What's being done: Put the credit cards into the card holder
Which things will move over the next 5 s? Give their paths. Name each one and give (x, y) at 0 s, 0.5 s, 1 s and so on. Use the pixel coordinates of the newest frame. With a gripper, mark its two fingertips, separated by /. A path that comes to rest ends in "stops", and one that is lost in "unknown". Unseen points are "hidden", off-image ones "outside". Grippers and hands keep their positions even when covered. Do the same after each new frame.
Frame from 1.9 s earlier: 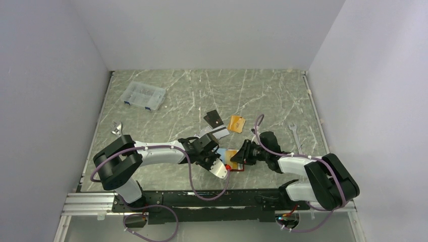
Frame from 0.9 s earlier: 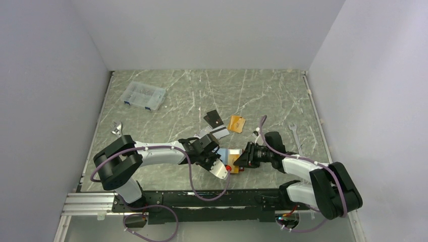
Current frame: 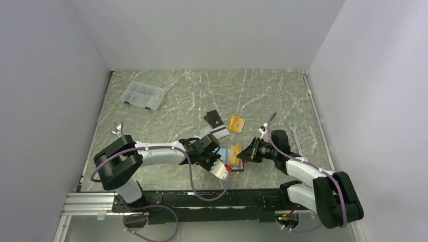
orange credit card: (235, 155) (234, 157) (232, 158) (231, 158) (230, 158) (228, 159) (227, 159) (224, 159) stops
robot's right gripper: (237, 156)/(237, 156) (236, 157)/(236, 157) (235, 158)/(235, 158) (234, 160)/(234, 160) (232, 160)/(232, 160) (230, 159)/(230, 159) (230, 161)/(230, 161) (226, 161)/(226, 161) (225, 157)/(231, 159) (228, 162)/(229, 162) (225, 162)/(225, 162)

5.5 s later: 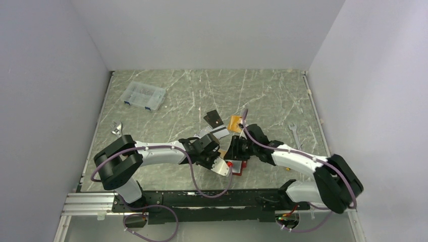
robot's left gripper: (211, 159)/(211, 159) (206, 145)/(206, 145) (206, 147)/(206, 148) (209, 155)/(209, 155) (210, 154)/(210, 155) (213, 149)/(213, 150) (207, 142)/(207, 143) (197, 134)/(198, 134) (195, 134)/(195, 134) (195, 133)/(195, 133) (220, 150)/(220, 151)
robot's right gripper: (224, 157)/(230, 158) (233, 153)/(250, 155) (238, 165)/(251, 166) (243, 162)/(252, 164) (248, 162)/(248, 162) (245, 150)/(245, 150) (220, 155)/(220, 155) (213, 161)/(214, 160) (203, 166)/(216, 159) (229, 149)/(238, 149) (232, 159)/(240, 162)

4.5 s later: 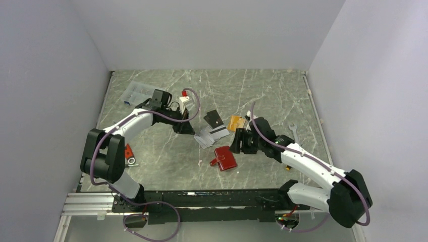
red card holder: (225, 158) (226, 158) (226, 158) (231, 147) (237, 135) (236, 143) (228, 158) stops
robot's left gripper: (195, 133)/(195, 133) (221, 150)/(221, 151) (221, 157)/(221, 158) (222, 157)/(222, 157) (214, 129)/(214, 130) (189, 127)/(190, 128) (168, 114)/(176, 133) (159, 115)/(170, 133) (186, 135)/(185, 151) (212, 157)/(208, 163) (223, 160)/(216, 167)
robot's right gripper: (229, 150)/(239, 150) (232, 159)/(240, 162) (232, 158)/(238, 161) (228, 156)/(231, 159) (238, 139)/(239, 139) (242, 145)/(243, 145) (233, 158)/(233, 158) (213, 165)/(223, 160) (237, 146)/(246, 146) (241, 151)/(247, 153) (239, 151)/(244, 152)

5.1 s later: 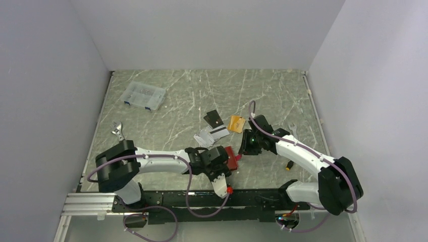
robot's left gripper: (224, 163)/(217, 168) (225, 163)/(221, 165) (224, 164)/(223, 165) (224, 165)/(223, 165) (224, 164)/(221, 166) (222, 163)/(219, 166) (221, 164)/(218, 166) (219, 152)/(216, 157) (210, 158)/(208, 163) (215, 144)/(215, 147) (218, 156)/(218, 156)
robot's right gripper: (240, 152)/(244, 153) (242, 157)/(244, 157) (243, 154)/(247, 154) (242, 152)/(246, 153) (243, 151)/(243, 151) (235, 157)/(235, 157) (231, 160)/(231, 160) stops

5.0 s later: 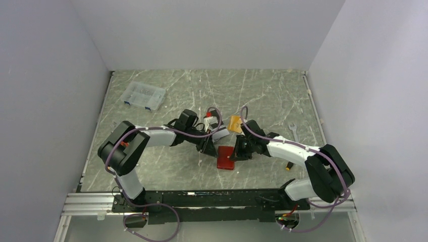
robot's left gripper: (218, 156)/(219, 156) (222, 156)/(223, 156) (222, 156)/(223, 156) (222, 156)/(222, 156) (222, 156)/(222, 156) (222, 156)/(222, 156) (222, 156)/(222, 156) (222, 156)/(222, 156) (221, 156)/(222, 156) (221, 155)/(221, 155) (214, 145)/(215, 146)

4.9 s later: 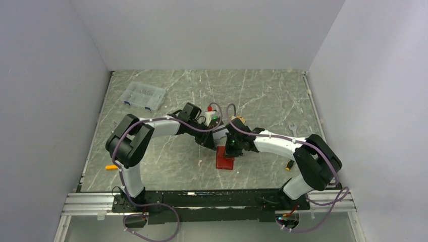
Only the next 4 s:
robot's left gripper: (215, 148)/(216, 149) (202, 127)/(203, 129) (172, 108)/(180, 117) (145, 109)/(159, 117) (142, 108)/(156, 114) (141, 116)/(156, 121) (141, 119)/(158, 125) (140, 115)/(157, 120) (139, 115)/(157, 120)
robot's right gripper: (225, 157)/(225, 157) (222, 156)/(229, 157) (213, 132)/(229, 134) (269, 115)/(286, 124) (286, 119)/(302, 129) (284, 120)/(301, 129) (279, 116)/(297, 122) stops

